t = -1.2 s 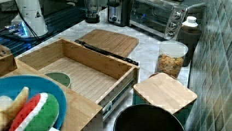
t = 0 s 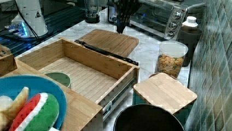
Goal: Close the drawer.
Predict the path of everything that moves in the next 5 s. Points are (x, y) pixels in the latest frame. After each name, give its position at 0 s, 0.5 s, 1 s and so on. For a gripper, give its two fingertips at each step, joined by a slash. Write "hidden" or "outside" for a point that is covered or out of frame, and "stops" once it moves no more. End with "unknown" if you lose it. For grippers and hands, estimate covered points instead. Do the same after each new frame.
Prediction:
wooden drawer with black handle: (80, 74) (80, 74) (80, 74) (80, 74) (80, 74) (76, 76) (71, 80) (66, 84) (51, 95) (37, 106) (37, 106)
black robot gripper: (119, 33)/(121, 33) (130, 43)/(133, 44) (129, 48)/(131, 49) (124, 52)/(127, 53) (120, 56)/(123, 57) (116, 60)/(118, 61) (111, 64)/(113, 65) (106, 67)/(109, 68) (92, 78)/(95, 80) (79, 89)/(82, 90) (79, 89)/(82, 91)

